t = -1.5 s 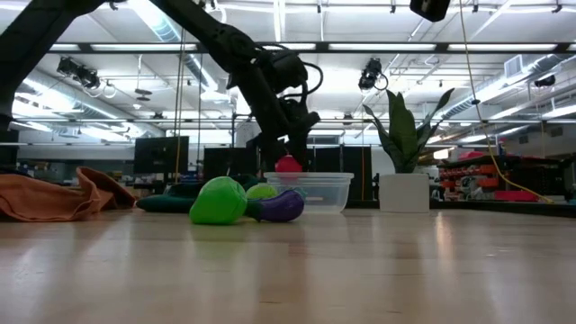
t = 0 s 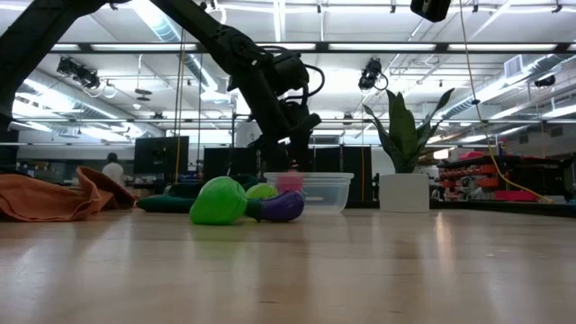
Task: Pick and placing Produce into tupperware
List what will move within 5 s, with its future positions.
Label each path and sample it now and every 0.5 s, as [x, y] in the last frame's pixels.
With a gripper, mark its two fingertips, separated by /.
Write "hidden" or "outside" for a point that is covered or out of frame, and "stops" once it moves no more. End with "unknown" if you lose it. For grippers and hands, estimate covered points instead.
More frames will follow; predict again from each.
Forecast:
robot's left gripper: [294, 176]/[310, 172] [298, 167]/[314, 162] [300, 108]/[316, 98] [320, 80]/[341, 61] [243, 94]/[265, 84] [174, 110]/[191, 108] [128, 120]/[142, 111] [175, 135]/[176, 126] [207, 148]/[207, 142] [202, 183]/[200, 174] [222, 189]/[216, 182]

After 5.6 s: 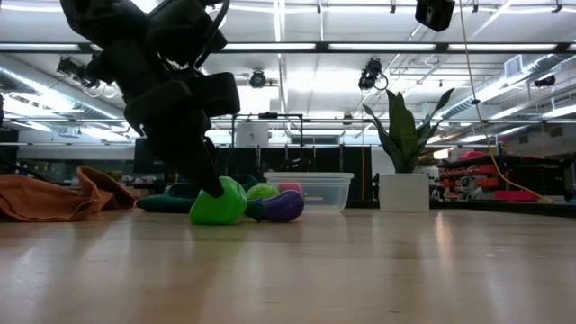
green toy pear: [219, 202] [219, 202] [219, 202] [219, 202] [233, 186] [269, 146] [304, 107] [312, 104] [296, 117] [289, 119] [299, 137]
robot's left gripper: [227, 204]/[220, 196] [229, 202]/[218, 194] [230, 208]/[216, 208] [228, 220]/[212, 223] [229, 218]/[218, 221] [239, 211]/[236, 207] [311, 128]/[315, 113] [315, 120]/[324, 111] [295, 130]/[305, 125] [291, 128]/[300, 122] [301, 143]/[310, 140]

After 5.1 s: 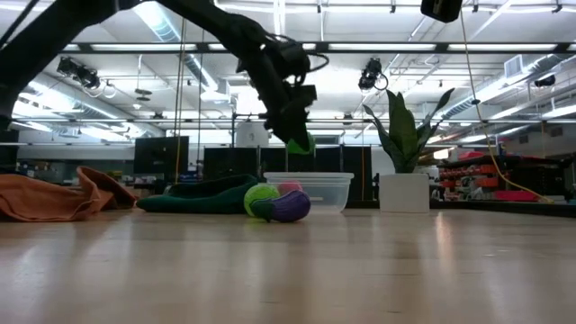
red toy tomato: [290, 194] [290, 194] [290, 194] [296, 194] [306, 195] [314, 195] [320, 195] stops
green toy pear: [301, 143] [296, 152] [292, 161] [288, 173] [285, 188] [283, 196] stops
robot's left gripper: [301, 151]/[309, 150] [295, 171]/[304, 170] [289, 186]/[299, 185] [289, 188]/[300, 187] [291, 184]/[303, 184] [298, 149]/[309, 145] [322, 117]/[333, 104] [420, 39]/[436, 9] [467, 41]/[486, 7] [412, 0]/outside [300, 9]/[300, 7]

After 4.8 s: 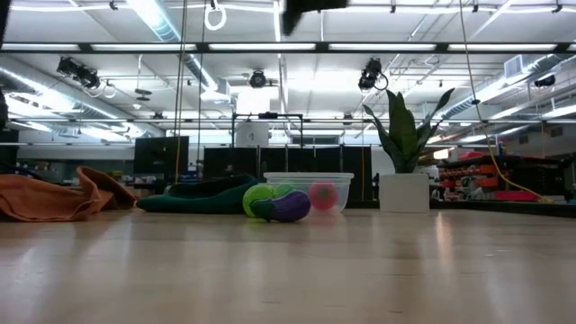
robot's left gripper: [349, 3]/outside [245, 30]/[245, 28] [199, 35]/[199, 34] [174, 35]/[174, 33] [172, 38]/[171, 34] [178, 51]/[177, 44] [180, 66]/[180, 53] [180, 69]/[180, 57] [175, 73]/[175, 60] stops
robot's right gripper: outside outside outside/[378, 23] outside/[380, 13] [430, 19]/[431, 40] [437, 63]/[438, 84] [421, 91]/[420, 110] [366, 98]/[365, 114] [318, 110]/[315, 124] [309, 145]/[300, 154] [306, 171]/[297, 175]

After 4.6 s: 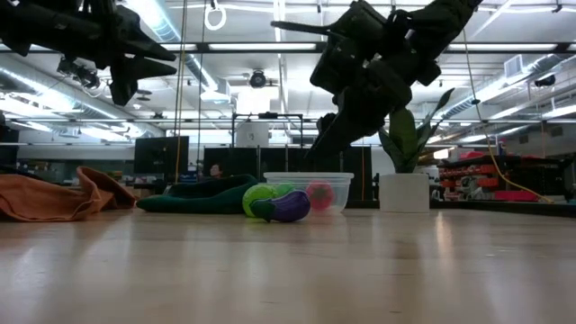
purple toy eggplant: [282, 207] [282, 207] [282, 207] [282, 207] [282, 207] [282, 207] [282, 207] [282, 207] [280, 173] [282, 155] [284, 138]
robot's left gripper: [176, 71]/[176, 59] [176, 69]/[176, 59] [177, 67]/[176, 58] [177, 67]/[176, 59] [177, 67]/[176, 58] [177, 66]/[176, 58] [177, 66]/[176, 59] [177, 66]/[176, 59] [177, 64]/[177, 58] [177, 63]/[177, 58] [179, 58]/[179, 53]
robot's right gripper: [310, 151]/[301, 160] [305, 177]/[296, 181] [297, 194]/[290, 194] [293, 198]/[286, 197] [274, 193]/[269, 194] [288, 204]/[281, 205] [287, 204]/[282, 205] [286, 204]/[282, 205] [285, 171]/[282, 174] [295, 111]/[292, 113] [268, 93]/[271, 92]

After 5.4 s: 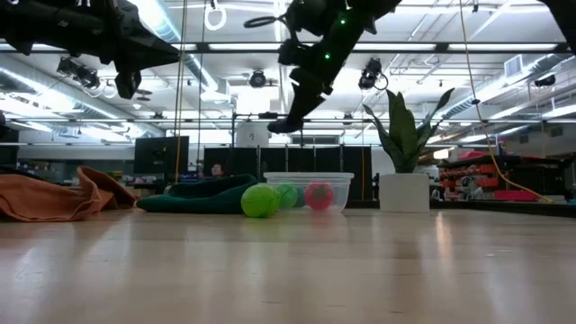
purple toy eggplant: [286, 124] [288, 126] [312, 152] [320, 155] [327, 167] [326, 175] [326, 183] [327, 196] stops
robot's right gripper: [289, 120]/[292, 119] [292, 123]/[295, 122] [316, 147]/[321, 146] [321, 150]/[327, 149] [324, 167]/[330, 165] [322, 175]/[328, 174] [328, 185]/[334, 184] [325, 187]/[332, 186] [324, 182]/[331, 181] [291, 151]/[294, 153] [268, 134]/[267, 140]

